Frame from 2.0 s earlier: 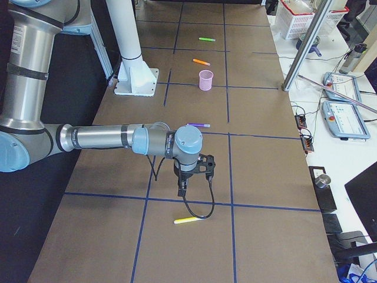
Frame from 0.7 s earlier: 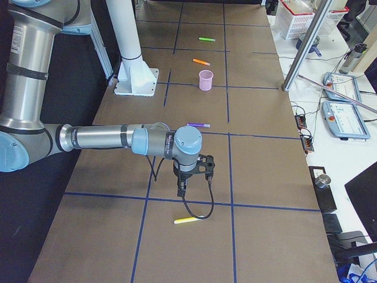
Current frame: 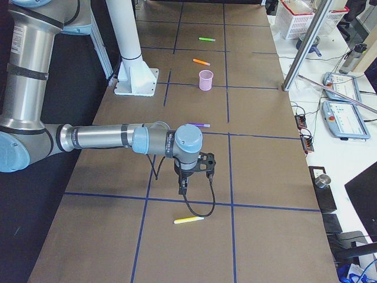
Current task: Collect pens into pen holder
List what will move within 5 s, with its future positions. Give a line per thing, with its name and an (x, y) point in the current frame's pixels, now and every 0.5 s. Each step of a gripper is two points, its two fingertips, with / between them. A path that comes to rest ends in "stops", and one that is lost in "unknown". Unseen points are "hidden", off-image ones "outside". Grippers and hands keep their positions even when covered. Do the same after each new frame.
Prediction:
robot's left gripper: outside/(206, 4) (210, 12)/(207, 17) (211, 24)/(207, 28) (211, 32)/(208, 37) (210, 35)/(208, 40) (211, 37)/(209, 42) (211, 38)/(210, 43) (211, 40)/(209, 44) (210, 42)/(209, 44) (210, 42)/(210, 43) (213, 40)/(212, 41)

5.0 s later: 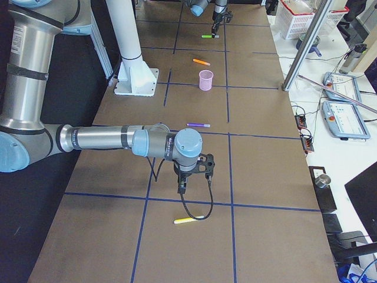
green pen: (210, 37) (209, 40) (208, 44) (209, 48) (209, 58) (208, 68) (207, 75) stops
robot's left gripper: (213, 39)/(212, 40) (213, 40)/(212, 41) (211, 44)/(210, 45) (212, 52)/(210, 54) (211, 63)/(210, 64) (211, 63)/(206, 67) (211, 58)/(204, 63) (212, 53)/(208, 55) stops
robot's right gripper: (183, 168)/(181, 189) (183, 168)/(182, 188) (183, 169)/(181, 189) (182, 169)/(181, 189) (182, 169)/(181, 189) (183, 168)/(181, 188) (184, 171)/(183, 191) (198, 185)/(198, 204) (203, 193)/(203, 212) (198, 199)/(197, 218) (195, 206)/(193, 224)

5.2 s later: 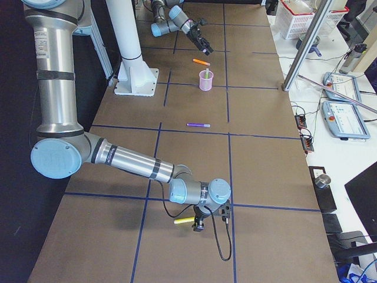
yellow pen: (189, 220) (189, 220) (189, 220) (189, 220) (189, 218) (189, 217) (200, 172) (202, 129) (203, 99) (204, 79) (205, 65)
robot's left gripper: (212, 53)/(209, 56) (212, 53)/(209, 56) (212, 52)/(208, 54) (212, 52)/(208, 54) (212, 52)/(208, 55) (212, 52)/(208, 54) (212, 52)/(208, 54) (211, 53)/(208, 56) (211, 53)/(208, 56) (213, 54)/(210, 58) (220, 48)/(217, 53)
robot's right gripper: (195, 208)/(194, 226) (195, 210)/(194, 226) (194, 212)/(194, 226) (194, 212)/(193, 225) (193, 216)/(193, 220) (195, 208)/(195, 212) (208, 168)/(209, 171) (209, 125)/(210, 128) (210, 89)/(211, 92) (208, 67)/(208, 69) (207, 62)/(208, 65)

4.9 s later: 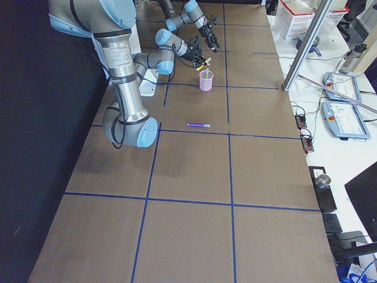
yellow pen: (204, 64) (208, 66) (209, 70) (205, 78) (205, 78) hidden hidden hidden hidden hidden hidden
robot's left gripper: (218, 50)/(216, 54) (221, 46)/(218, 51) (223, 45)/(219, 51) (222, 47)/(219, 53) (218, 48)/(215, 55) (212, 49)/(207, 55) (208, 50)/(204, 57) (209, 56)/(204, 62) (209, 58)/(204, 64) (207, 60)/(203, 65) (205, 62)/(202, 66)
robot's right gripper: (206, 62)/(206, 65) (211, 62)/(211, 64) (213, 64)/(213, 67) (210, 63)/(210, 71) (213, 63)/(212, 75) (213, 72)/(211, 86) (209, 79)/(207, 93) (208, 81)/(206, 94) stops

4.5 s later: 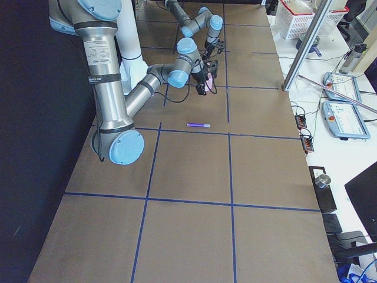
orange pen: hidden hidden hidden (208, 58) (209, 59) (210, 60) (210, 64) (209, 71) (208, 77) stops
robot's left gripper: (206, 61)/(203, 65) (205, 62)/(202, 66) (204, 64)/(203, 65) (209, 60)/(208, 61) (219, 53)/(219, 54) (215, 57)/(214, 58) (212, 63)/(212, 64) (212, 65)/(212, 66) (210, 62)/(210, 66) (210, 54)/(209, 56) (210, 51)/(208, 53)
robot's right gripper: (207, 81)/(205, 95) (206, 81)/(204, 95) (206, 81)/(204, 94) (206, 80)/(204, 94) (206, 86)/(203, 100) (206, 94)/(203, 108) (206, 96)/(204, 110) (206, 97)/(204, 110) (206, 100)/(204, 114) (206, 108)/(203, 121) (205, 112)/(202, 123)

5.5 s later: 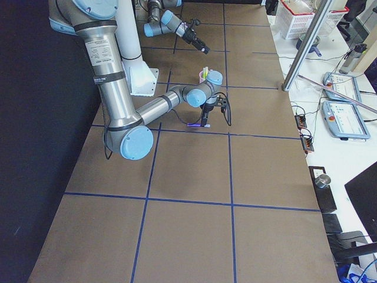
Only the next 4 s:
purple pen: (199, 125) (199, 125) (199, 125) (199, 125) (198, 124) (199, 111) (201, 91) (204, 72) (205, 67)
robot's right gripper: (203, 116)/(202, 126) (203, 119)/(202, 129) (203, 123)/(202, 129) (202, 123)/(202, 129) (201, 125)/(201, 127) (201, 109)/(201, 111) (206, 82)/(206, 85) (207, 70)/(206, 73) (208, 65)/(208, 67)

